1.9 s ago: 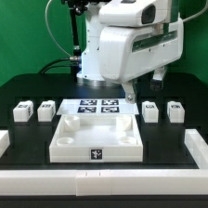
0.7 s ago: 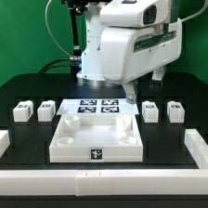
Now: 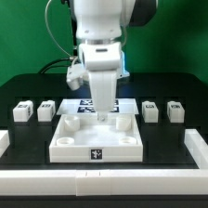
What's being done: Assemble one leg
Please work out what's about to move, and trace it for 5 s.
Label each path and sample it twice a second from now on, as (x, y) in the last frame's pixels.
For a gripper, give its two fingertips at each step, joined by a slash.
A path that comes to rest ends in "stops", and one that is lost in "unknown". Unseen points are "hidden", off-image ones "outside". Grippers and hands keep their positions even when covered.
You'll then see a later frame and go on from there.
white square tabletop: (96, 138) (96, 138) (98, 140) (106, 142) (134, 149) (150, 151) (153, 151) stops
gripper: (104, 119)/(101, 107) (99, 130)/(98, 116) (98, 123)/(98, 122) (99, 124)/(99, 122) (133, 135)/(132, 134) (145, 137)/(144, 135) (145, 139)/(143, 133) (146, 144)/(142, 129) (146, 136)/(143, 122) (170, 109)/(185, 99) (177, 105)/(204, 99)

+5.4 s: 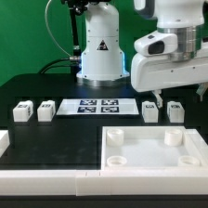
white table leg with tags: (176, 112) (176, 112) (176, 112) (177, 112) (179, 112) (180, 108) (179, 91) (177, 76) (176, 74) (182, 91) (192, 115)
gripper: (166, 107)/(195, 102) (164, 105)/(193, 101) (166, 109)/(194, 107) (169, 111)/(196, 111) (175, 112)/(191, 112) (176, 111)/(188, 111) (171, 82)/(184, 80) (164, 73)/(179, 70) (170, 66)/(186, 63) (163, 67)/(182, 66) (183, 100)/(202, 96)

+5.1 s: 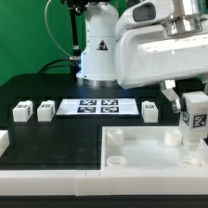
white table leg with tags: (194, 119) (193, 127) (192, 133) (192, 138) stops
gripper: (183, 108)/(202, 104) (189, 121)/(206, 117) (182, 123)/(200, 120) (182, 129)/(200, 126) (172, 132)/outside (175, 130)/outside (171, 133)/outside (172, 132)/outside (183, 130)/(205, 130) (187, 127)/(204, 132) (194, 127)/(206, 133)

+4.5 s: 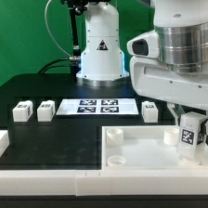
gripper: (187, 127)/(204, 132) (194, 127)/(206, 133) (178, 125)/outside (174, 132)/outside (184, 132)/(203, 128) (181, 133)/(201, 131) (180, 133)/(201, 131) (183, 128)/(197, 133) (197, 127)/(206, 135) (165, 131)/(205, 136) (163, 135)/(206, 133)

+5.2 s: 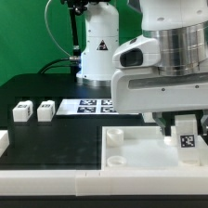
white table leg with tags: (187, 139) (186, 140) (186, 140) (187, 141) (189, 141) (192, 141) (192, 141) (192, 141) (191, 142) (193, 142) (193, 142)
gripper: (171, 135)/(197, 133) (179, 135)/(198, 135) (180, 135)/(198, 137) (183, 135)/(197, 139) (184, 135)/(199, 141) (172, 137)/outside (175, 138)/outside (183, 136)/(204, 134) (184, 135)/(200, 139) (192, 134)/(196, 141) (180, 134)/outside

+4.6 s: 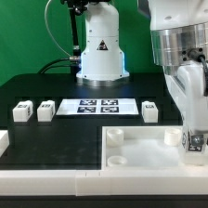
gripper: (191, 134)/(197, 141) (177, 135)/outside (169, 139)/outside (181, 136)/(204, 138) (184, 134)/(195, 141) (193, 134)/(192, 142) (195, 133)/(193, 142) (192, 130)/(199, 147) (182, 133)/outside (171, 137)/outside (184, 137)/(202, 141)

